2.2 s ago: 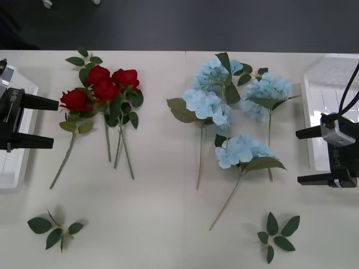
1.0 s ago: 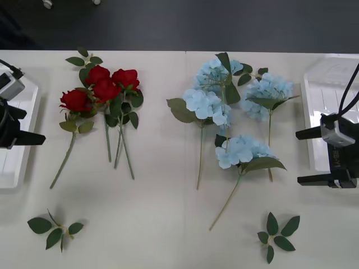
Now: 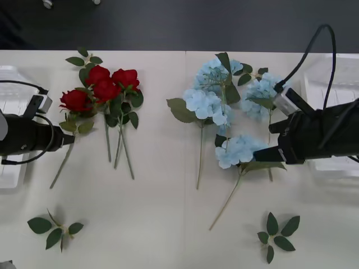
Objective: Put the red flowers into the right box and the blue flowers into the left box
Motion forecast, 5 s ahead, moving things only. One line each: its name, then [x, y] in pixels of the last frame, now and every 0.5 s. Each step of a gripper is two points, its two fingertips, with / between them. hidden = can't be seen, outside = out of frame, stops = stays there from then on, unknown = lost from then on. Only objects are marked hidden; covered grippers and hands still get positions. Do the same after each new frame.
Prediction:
red rose: [73, 122] [73, 122] [73, 122] [73, 120] [66, 111] [49, 99] [55, 88] [84, 83] [118, 72] [150, 72] [149, 76]
robot's left gripper: [71, 138]/[43, 133] [84, 143]/[58, 138] [89, 139]/[63, 134] [80, 138]/[74, 137] [69, 124]/[69, 124] [52, 119]/[52, 119] [65, 123]/[64, 123] [84, 122]/[84, 122] [127, 113]/[127, 113] [153, 115]/[153, 115] [149, 121]/[149, 121]
robot's right gripper: [255, 155]/[268, 131] [238, 144]/[258, 131] [243, 127]/[268, 129] [261, 124]/[287, 131] [260, 124]/[286, 132] [266, 122]/[294, 129] [284, 112]/[298, 97] [250, 150]/[256, 122] [208, 178]/[218, 146] [167, 163]/[180, 129] [155, 165]/[169, 130]

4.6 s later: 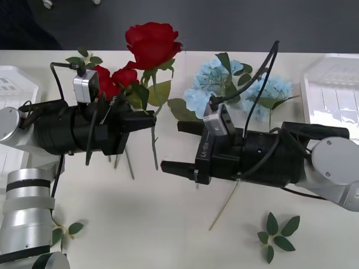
red rose: [151, 75] [148, 76] [148, 77] [149, 76] [150, 77] [179, 70] [278, 28] [334, 66] hidden hidden hidden
robot's left gripper: [154, 119]/[154, 119] [148, 120]/[149, 120] [148, 120]/[149, 120] [148, 120]/[149, 120] [146, 120]/[150, 104] [148, 121]/[153, 92] [120, 130]/[119, 102] [86, 126]/[66, 113] [79, 121]/[50, 121] [84, 111]/[52, 116] [88, 110]/[58, 115]
robot's right gripper: [160, 161]/[174, 126] [152, 164]/[166, 129] [127, 163]/[142, 129] [133, 150]/[137, 142] [136, 144]/[136, 143] [161, 134]/[161, 133] [252, 84]/[252, 83] [319, 58]/[320, 58] outside outside outside

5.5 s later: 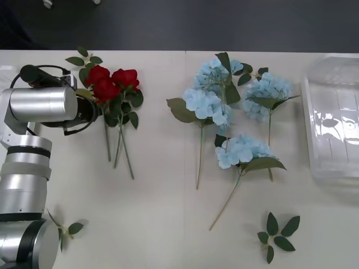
red rose: [99, 103] [100, 103] [101, 103] [100, 102] [88, 84] [90, 67] [115, 59] [108, 72] [124, 77] [138, 80] [140, 79]
robot's left gripper: [100, 112]/[72, 117] [109, 115]/[80, 119] [113, 113]/[93, 116] [103, 115]/[103, 115] [89, 100]/[89, 100] [95, 93]/[95, 93] [114, 95]/[114, 95] [120, 116]/[120, 116] [131, 129]/[131, 129] [143, 126]/[143, 126] [147, 125]/[147, 124]
robot's right gripper: outside outside [356, 107]/outside [340, 102]/[354, 99] [280, 116]/[291, 109] [245, 118]/[255, 110] [219, 142]/[227, 130] [175, 173]/[183, 159] [144, 159]/[154, 145] [137, 161]/[147, 147] [129, 156]/[138, 143]

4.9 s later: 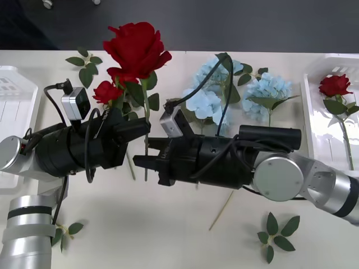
red rose: [140, 79] [140, 78] [139, 78] [192, 55] [246, 33] [331, 35] hidden hidden hidden hidden [355, 92]
robot's left gripper: [147, 125]/[147, 124] [147, 124]/[147, 124] [147, 125]/[147, 122] [143, 128]/[147, 104] [114, 117]/[115, 95] [91, 113]/[82, 99] [91, 114]/[71, 110] [96, 114]/[71, 118] [101, 108]/[76, 115] [107, 106]/[86, 113] [116, 113]/[97, 121]
robot's right gripper: [133, 157]/[142, 143] [128, 157]/[132, 150] [130, 154]/[130, 153] [141, 150]/[141, 149] [209, 109]/[209, 109] [302, 52]/[302, 52] outside outside outside outside outside

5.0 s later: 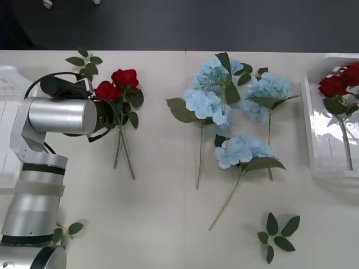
red rose: [115, 117] [116, 117] [118, 118] [119, 117] [117, 117] [115, 113] [98, 87] [96, 72] [109, 75] [112, 93] [116, 94]
red rose: [126, 104] [126, 104] [127, 106] [127, 106] [126, 106] [125, 104] [130, 87] [135, 90] [130, 104] stops
robot's left gripper: [116, 113]/[97, 121] [120, 118]/[102, 123] [122, 120]/[108, 125] [123, 122]/[117, 123] [121, 122]/[118, 123] [120, 119]/[120, 119] [104, 95]/[104, 95] [91, 79]/[90, 79] [113, 101]/[113, 101] [114, 137]/[114, 136] [126, 141]/[126, 141]
robot's right gripper: outside outside [316, 109]/[335, 102] [257, 138]/[271, 125] [253, 135]/[267, 122] [253, 135]/[268, 122] [254, 135]/[269, 121] [246, 139]/[261, 126] [232, 128]/[246, 113] [189, 144]/[202, 128] [168, 195]/[181, 176]

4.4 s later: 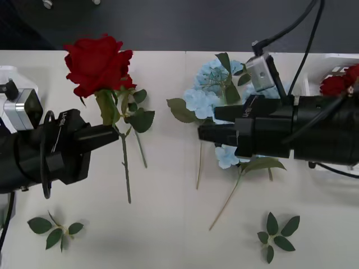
red rose: [111, 92] [115, 94] [119, 95] [130, 95] [144, 95] [158, 95] [212, 56] [296, 21] [352, 8] hidden [358, 73]
robot's left gripper: [114, 132]/[114, 131] [124, 141]/[124, 140] [126, 135]/[126, 135] [137, 134]/[137, 134] [141, 135]/[141, 134] [144, 135]/[146, 108] [146, 118]/[136, 97] [123, 115]/[105, 104] [95, 115]/[70, 111] [101, 121]/[75, 126] [108, 109]/[80, 120]
robot's right gripper: [198, 130]/[211, 114] [173, 195]/[185, 175] [135, 203]/[149, 184] [124, 194]/[138, 177] [131, 182]/[132, 182] [140, 176]/[141, 175] [198, 118]/[199, 118] [273, 90]/[274, 90] [355, 76]/[355, 76] outside outside

